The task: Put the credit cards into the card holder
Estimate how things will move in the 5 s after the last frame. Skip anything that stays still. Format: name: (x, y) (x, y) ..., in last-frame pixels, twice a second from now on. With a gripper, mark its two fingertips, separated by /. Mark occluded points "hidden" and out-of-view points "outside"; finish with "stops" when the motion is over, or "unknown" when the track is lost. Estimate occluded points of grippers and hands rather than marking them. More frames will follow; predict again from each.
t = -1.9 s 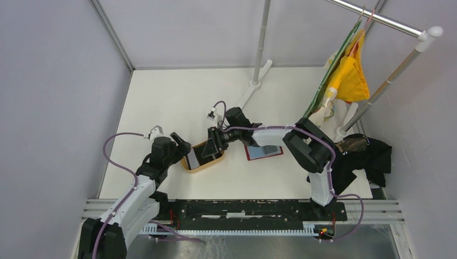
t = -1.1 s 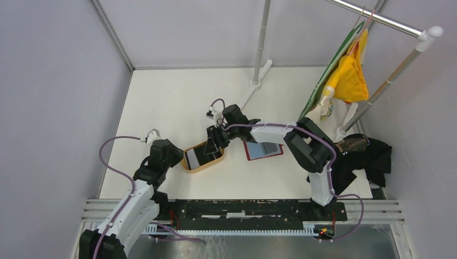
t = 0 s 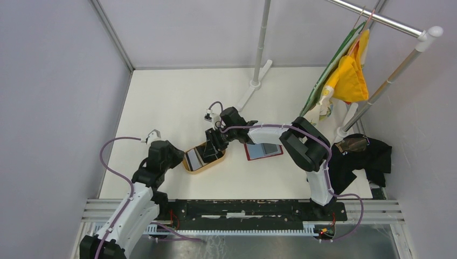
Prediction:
black credit card: (204, 153) (204, 153) (204, 153) (204, 153) (204, 153) (204, 152) (204, 149) (204, 146) (206, 145) stops
robot's left gripper: (181, 154)/(184, 152) (186, 152)/(192, 148) (192, 152)/(199, 146) (200, 155)/(206, 149) (202, 153)/(205, 151) (201, 152)/(201, 152) (200, 148)/(200, 148) (201, 149)/(201, 149) (202, 147)/(202, 147) stops
robot's right gripper: (204, 156)/(208, 153) (204, 156)/(208, 153) (204, 156)/(208, 153) (204, 156)/(208, 153) (205, 154)/(209, 151) (207, 154)/(211, 151) (208, 148)/(211, 143) (212, 154)/(214, 145) (209, 156)/(211, 148) stops

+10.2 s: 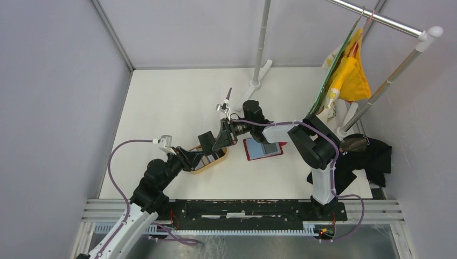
black credit card: (208, 142) (208, 144) (208, 144) (209, 145) (210, 150) (219, 172) (229, 188) stops

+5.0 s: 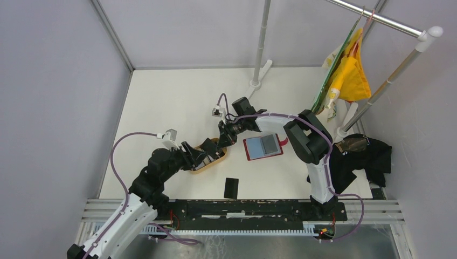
robot's left gripper: (199, 155)/(207, 153) (199, 155)/(206, 153) (198, 156)/(206, 154) (209, 162)/(214, 160) (223, 172)/(228, 173) (231, 170)/(232, 171) (230, 176)/(231, 176) (229, 179)/(229, 180) (227, 180)/(228, 180) stops
robot's right gripper: (217, 148)/(218, 147) (218, 145)/(218, 143) (219, 142)/(220, 139) (229, 143)/(227, 137) (259, 199)/(247, 187) (248, 203)/(237, 193) (246, 207)/(235, 199) (245, 204)/(234, 195) (240, 206)/(230, 197) stops

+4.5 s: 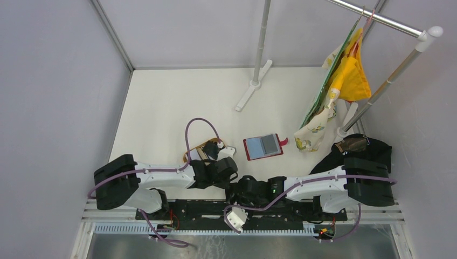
robot's left gripper: (227, 181)/(228, 181) (225, 179)/(227, 180) (225, 183)/(227, 184) (227, 184)/(229, 184) (228, 184)/(230, 184) (228, 184)/(230, 185) (217, 185)/(221, 186) (205, 178)/(212, 179) (205, 173)/(214, 174) (198, 169)/(208, 169) (197, 168)/(207, 168)
robot's right gripper: (240, 205)/(231, 196) (240, 204)/(231, 195) (240, 204)/(230, 195) (239, 203)/(230, 194) (239, 200)/(230, 192) (243, 204)/(227, 196) (240, 204)/(223, 199) (234, 205)/(217, 203) (241, 205)/(223, 205) (242, 201)/(224, 202) (241, 201)/(224, 201)

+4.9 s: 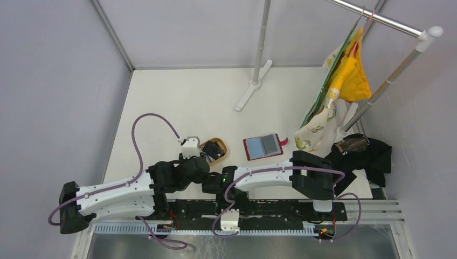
robot's left gripper: (197, 168)/(207, 168) (195, 168)/(206, 168) (196, 169)/(206, 168) (196, 168)/(206, 168) (197, 168)/(207, 168) (197, 168)/(207, 168) (197, 168)/(207, 168) (197, 168)/(207, 168) (198, 169)/(208, 169) (202, 170)/(211, 170) (220, 177)/(221, 177)
robot's right gripper: (241, 201)/(224, 201) (240, 202)/(223, 200) (240, 202)/(225, 200) (240, 202)/(225, 200) (240, 202)/(226, 201) (238, 203)/(226, 202) (237, 206)/(226, 205) (242, 206)/(227, 206) (242, 207)/(227, 206) (243, 206)/(226, 203) (250, 209)/(239, 199)

